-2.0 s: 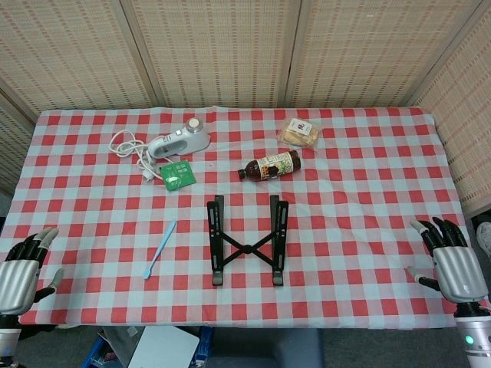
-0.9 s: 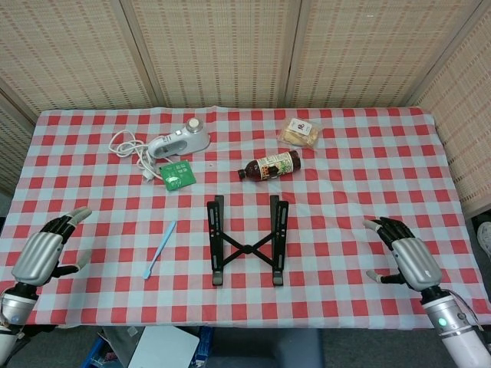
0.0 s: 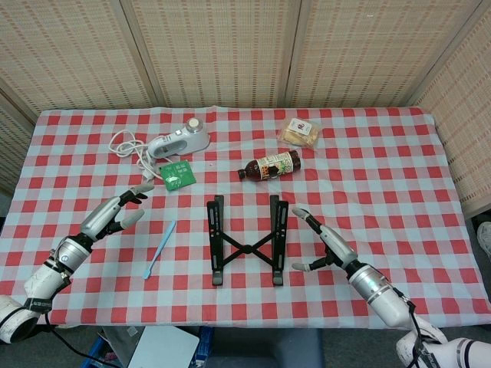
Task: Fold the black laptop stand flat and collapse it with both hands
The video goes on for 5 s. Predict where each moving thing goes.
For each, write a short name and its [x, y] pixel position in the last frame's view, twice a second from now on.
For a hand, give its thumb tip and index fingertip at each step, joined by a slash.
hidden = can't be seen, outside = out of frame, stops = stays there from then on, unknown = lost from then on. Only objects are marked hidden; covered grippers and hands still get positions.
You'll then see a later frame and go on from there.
black laptop stand: [248, 239] [239, 241] [222, 248] [222, 249] [222, 253] [222, 255] stops
left robot hand: [143, 212]/[153, 186] [152, 199]/[166, 183] [159, 205]/[175, 193] [173, 228]/[196, 225] [169, 253]/[197, 250] [169, 272]/[197, 265] [173, 275]/[199, 266] [176, 276]/[201, 266] [176, 279]/[198, 261] [176, 289]/[193, 260] [176, 288]/[188, 263]
right robot hand: [292, 265]/[293, 209] [266, 263]/[277, 211] [252, 272]/[259, 221] [259, 279]/[259, 221] [266, 287]/[252, 225] [258, 303]/[238, 243] [258, 311]/[239, 252] [259, 313]/[242, 256] [260, 310]/[244, 255] [262, 299]/[245, 237] [264, 291]/[251, 227]

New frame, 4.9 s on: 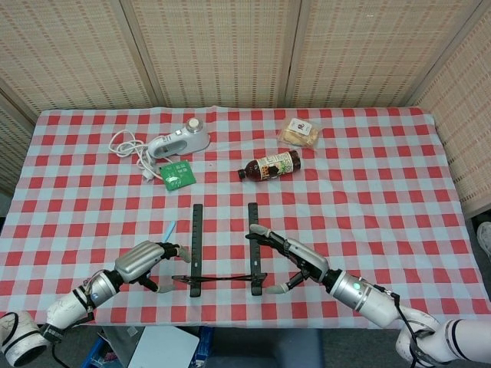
black laptop stand: [223, 258] [223, 258] [223, 258] [223, 258] [223, 258] [223, 257] [222, 257] [222, 257] [222, 257] [222, 253] [226, 248]
left robot hand: [174, 287]/[188, 261] [181, 289]/[189, 270] [188, 289]/[190, 275] [191, 287]/[191, 276] [192, 285]/[190, 277] [191, 284]/[191, 276] [186, 283]/[192, 269] [173, 279]/[189, 243] [160, 268]/[173, 229] [155, 260]/[166, 221] [151, 242]/[163, 205]
right robot hand: [264, 291]/[250, 227] [267, 291]/[253, 228] [269, 291]/[254, 229] [269, 292]/[255, 230] [270, 292]/[256, 230] [271, 294]/[257, 232] [270, 296]/[255, 233] [260, 301]/[243, 240] [250, 284]/[236, 227] [242, 258]/[236, 204] [259, 214]/[275, 155]

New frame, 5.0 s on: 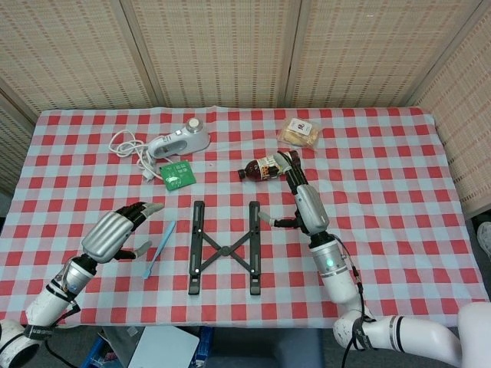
left robot hand: [151, 242]/[163, 205] [169, 226]/[190, 195] [178, 230]/[203, 201] [184, 232]/[212, 205] [185, 232]/[213, 205] [185, 234]/[211, 206] [188, 237]/[214, 206] [192, 238]/[218, 207] [198, 239]/[224, 209] [200, 239]/[225, 204] [182, 225]/[201, 190]
right robot hand: [259, 214]/[275, 155] [269, 265]/[239, 219] [268, 264]/[235, 230] [267, 262]/[234, 235] [263, 261]/[232, 236] [260, 263]/[223, 238] [258, 262]/[220, 238] [255, 262]/[216, 236] [249, 262]/[209, 235] [243, 265]/[203, 240] [241, 273]/[199, 258]

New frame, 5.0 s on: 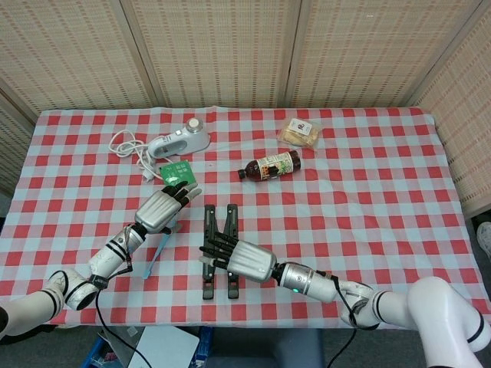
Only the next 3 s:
left robot hand: [182, 225]/[201, 190] [166, 224]/[185, 185] [162, 222]/[179, 183] [160, 220]/[176, 182] [160, 221]/[176, 182] [156, 219]/[170, 181] [153, 218]/[166, 180]
right robot hand: [241, 273]/[199, 258] [242, 272]/[201, 265] [241, 269]/[199, 263] [240, 266]/[200, 262] [235, 265]/[204, 261] [239, 263]/[200, 249] [244, 261]/[196, 241]

